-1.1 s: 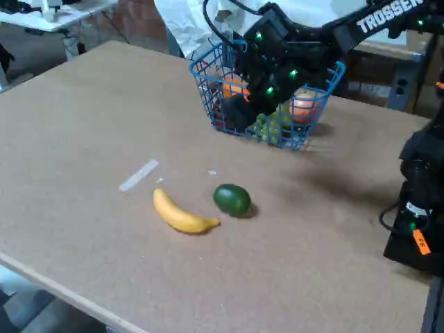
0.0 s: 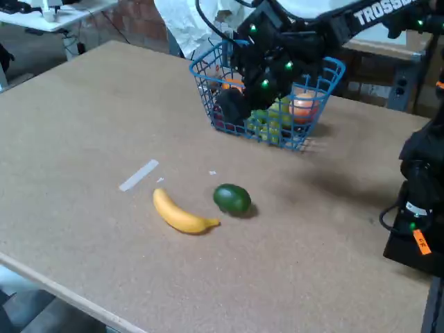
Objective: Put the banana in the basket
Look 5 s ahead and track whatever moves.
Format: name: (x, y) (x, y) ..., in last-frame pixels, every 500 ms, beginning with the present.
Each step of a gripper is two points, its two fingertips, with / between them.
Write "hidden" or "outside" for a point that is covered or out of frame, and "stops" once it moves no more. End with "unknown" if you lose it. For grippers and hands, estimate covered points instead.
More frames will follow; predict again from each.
yellow banana: (182, 216) (182, 216) (182, 216) (182, 216) (182, 216) (182, 216) (182, 216) (183, 216) (183, 214) (186, 187) (200, 121)
gripper: (226, 118)/(234, 114) (214, 119)/(222, 116) (193, 163)/(213, 153) (157, 194)/(184, 177) (162, 208)/(191, 191) (166, 216)/(195, 200) (160, 226)/(189, 210) (160, 221)/(184, 209) (173, 215)/(173, 214) (158, 199)/(159, 199) (144, 116)/(145, 115)

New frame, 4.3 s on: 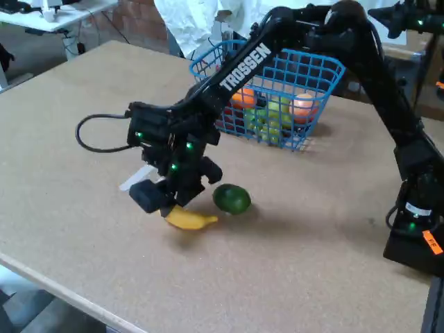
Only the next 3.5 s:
yellow banana: (181, 213) (194, 147) (208, 81) (238, 33) (268, 30) (271, 57) (268, 70) (268, 114)
gripper: (169, 212)/(170, 212) (141, 155)/(142, 155) (169, 59)/(170, 59) (228, 20)/(229, 20) (262, 18)/(263, 18) (264, 48)/(265, 48) (262, 60)/(264, 60) (254, 57)/(271, 59)

